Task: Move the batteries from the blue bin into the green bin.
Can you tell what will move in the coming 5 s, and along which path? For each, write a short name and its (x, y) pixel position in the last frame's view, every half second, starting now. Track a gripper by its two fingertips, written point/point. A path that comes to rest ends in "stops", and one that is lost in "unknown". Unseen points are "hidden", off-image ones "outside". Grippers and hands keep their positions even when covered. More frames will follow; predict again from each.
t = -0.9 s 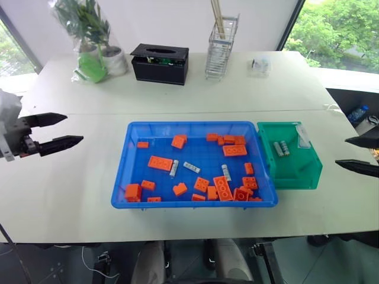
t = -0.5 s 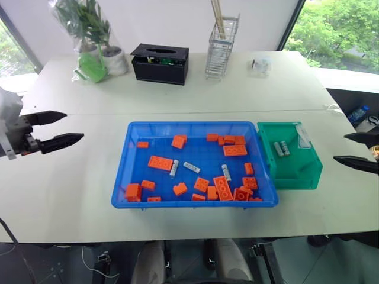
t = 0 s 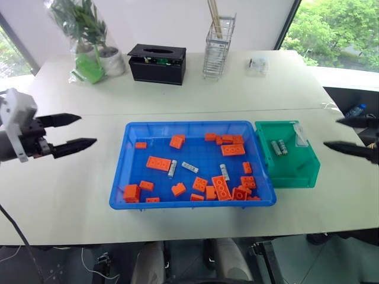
grey-white battery: (174, 168) (174, 168) (174, 168) (174, 168) (182, 159) (265, 143) (282, 155) hidden hidden (282, 159) (282, 159)
grey-white battery: (191, 167) (191, 167) (191, 167) (191, 167) (191, 167) (191, 167) (191, 167) (191, 167) (195, 158) (259, 133) (274, 153)
left gripper: (82, 118)/(97, 140) (127, 144)/(132, 173) (139, 144)/(141, 174) (143, 144)/(146, 175) (146, 145)/(149, 175) (160, 139)/(163, 166) (163, 135)/(167, 163) (162, 134)/(166, 162) (162, 134)/(166, 162) (165, 132)/(168, 160) (171, 129)/(174, 158)
right gripper: (335, 121)/(323, 143) (222, 108)/(217, 134) (191, 140)/(183, 162) (176, 160)/(169, 180) (185, 153)/(176, 167) (270, 138)/(256, 147) (270, 114)/(253, 127) (209, 144)/(197, 162) (197, 150)/(190, 161) (259, 129)/(253, 136) (270, 116)/(258, 131)

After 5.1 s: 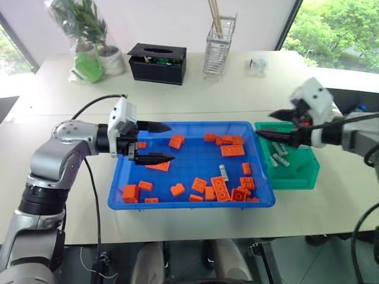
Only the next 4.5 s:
grey-white battery: (226, 173) (226, 173) (226, 173) (226, 173) (226, 173) (226, 173) (226, 173) (241, 170) (265, 167) (290, 163)
long orange brick: (223, 188) (223, 188) (221, 186) (220, 184) (219, 185) (217, 184) stops
left gripper: (172, 129)/(175, 157) (174, 131)/(178, 160) (173, 131)/(177, 160) (173, 130)/(177, 159) (172, 129)/(176, 158) (172, 129)/(176, 158) (172, 128)/(176, 157) (169, 128)/(173, 156) (164, 127)/(167, 156) (159, 127)/(162, 155)
right gripper: (268, 115)/(254, 131) (230, 159)/(220, 173) (230, 162)/(218, 175) (231, 159)/(219, 171) (228, 162)/(217, 175) (228, 162)/(217, 176) (227, 162)/(217, 177) (243, 155)/(230, 170) (269, 143)/(253, 158) (295, 132)/(276, 146)

